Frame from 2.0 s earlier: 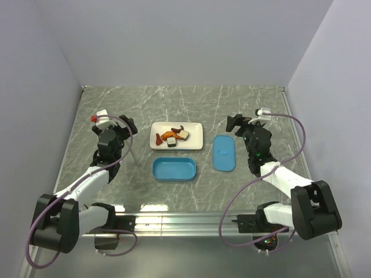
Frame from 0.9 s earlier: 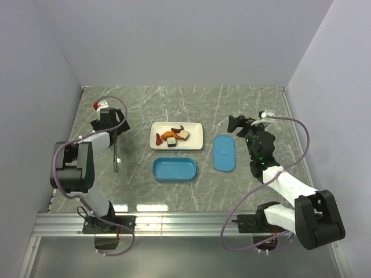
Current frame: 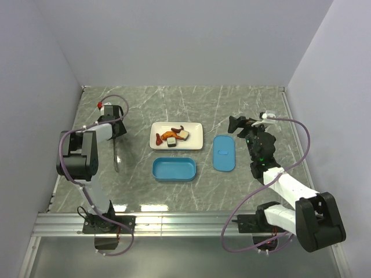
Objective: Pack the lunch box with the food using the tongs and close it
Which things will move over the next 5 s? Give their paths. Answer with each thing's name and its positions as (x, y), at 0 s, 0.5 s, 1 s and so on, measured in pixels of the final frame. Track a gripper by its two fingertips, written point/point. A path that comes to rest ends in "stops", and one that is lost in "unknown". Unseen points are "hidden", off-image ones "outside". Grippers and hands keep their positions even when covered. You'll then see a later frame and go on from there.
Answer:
metal tongs: (121, 145) (131, 142) (140, 135) (145, 131) (152, 129) (156, 128) (158, 127) (158, 127) (155, 127) stops
robot's left gripper: (112, 136)/(121, 133) (120, 127)/(127, 125) (127, 119)/(135, 117) (133, 113)/(142, 111) (144, 112)/(152, 112) (150, 112)/(158, 112) (153, 113)/(161, 113) (154, 112)/(160, 112) (152, 113)/(158, 113) stops

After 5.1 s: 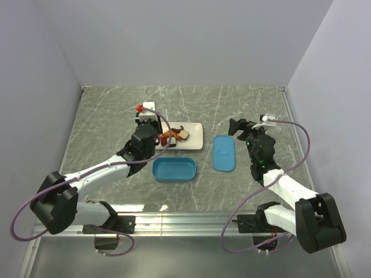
metal tongs: (155, 127) (155, 127) (159, 126) (165, 126) (167, 125) (168, 126) (168, 133) (173, 144) (175, 148) (175, 153) (176, 152)
white-topped sushi piece: (172, 142) (172, 142) (172, 142) (172, 142) (172, 142) (172, 144) (174, 151) (178, 161) (180, 165) (179, 170) (179, 173)
robot's left gripper: (150, 115)/(158, 115) (148, 115)/(156, 115) (153, 114)/(161, 113) (160, 114)/(168, 114) (165, 113)/(167, 114) (165, 114)/(169, 115) (165, 122)/(169, 123) (172, 134)/(176, 135) (173, 138)/(178, 139) (174, 142)/(178, 144) (173, 141)/(181, 145)

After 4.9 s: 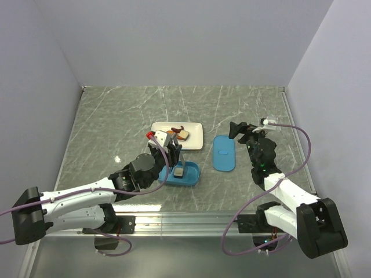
metal tongs: (176, 153) (173, 145) (162, 134) (158, 129) (158, 127) (158, 126) (157, 126) (159, 127) (162, 134) (161, 146) (160, 153)
small red drumstick: hidden hidden (163, 141) (163, 141) (163, 141) (163, 141) (162, 140) (164, 141) (166, 149) (167, 162) (165, 171)
robot's left gripper: (173, 142)/(181, 145) (170, 134)/(177, 136) (156, 120)/(164, 121) (153, 115)/(161, 115) (153, 113)/(161, 112) (153, 114)/(161, 114) (153, 113)/(158, 113) (155, 113)/(161, 113) (159, 123)/(165, 123) (157, 136)/(163, 137) (155, 142)/(161, 143)

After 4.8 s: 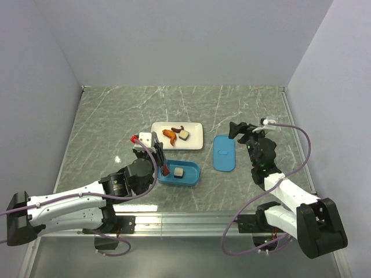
metal tongs: (160, 153) (160, 153) (160, 147) (159, 129) (161, 117) (161, 116) (161, 116) (161, 116) (162, 116) stops
robot's left gripper: (156, 142)/(162, 142) (153, 142)/(162, 142) (156, 135)/(163, 136) (154, 114)/(161, 114) (155, 105)/(162, 104) (154, 106)/(162, 105) (154, 108)/(162, 107) (156, 108)/(163, 106) (156, 105)/(164, 104) (160, 102)/(165, 102) (158, 99)/(162, 99)

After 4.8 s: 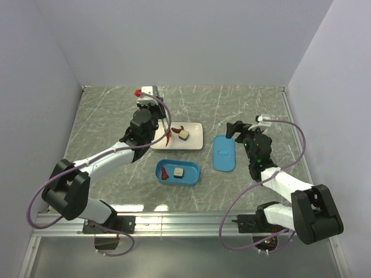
metal tongs: (162, 111) (164, 117) (169, 126) (177, 137) (182, 142) (186, 145) (188, 147) (188, 148) (189, 149) (188, 150) (182, 138)
orange chicken wing: (168, 136) (168, 141) (171, 150) (178, 161) (181, 165) (184, 168) (185, 169) (186, 170) (186, 170) (189, 174) (191, 176)
robot's left gripper: (158, 99)/(162, 99) (161, 105)/(166, 105) (165, 110)/(170, 111) (176, 125)/(181, 126) (181, 129)/(186, 131) (187, 132)/(191, 135) (190, 135)/(194, 138) (190, 136)/(195, 139) (191, 137)/(195, 140) (189, 138)/(196, 142) (184, 125)/(189, 127)

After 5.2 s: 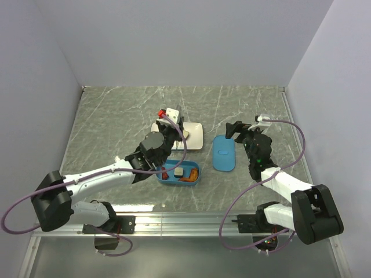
metal tongs: (179, 129) (181, 122) (182, 119) (182, 119) (183, 119) (181, 121) (177, 127) (167, 135) (165, 146) stops
beige-topped sushi piece: (184, 135) (184, 135) (184, 135) (183, 135) (183, 135) (181, 138) (177, 144) (171, 155) (168, 167) stops
robot's left gripper: (178, 115)/(184, 117) (178, 108)/(185, 111) (180, 105)/(187, 108) (182, 107)/(189, 111) (183, 106)/(190, 109) (184, 106)/(189, 108) (181, 109)/(185, 112) (165, 123)/(170, 125) (162, 134)/(168, 135) (161, 134)/(167, 135) (165, 133)/(170, 134)

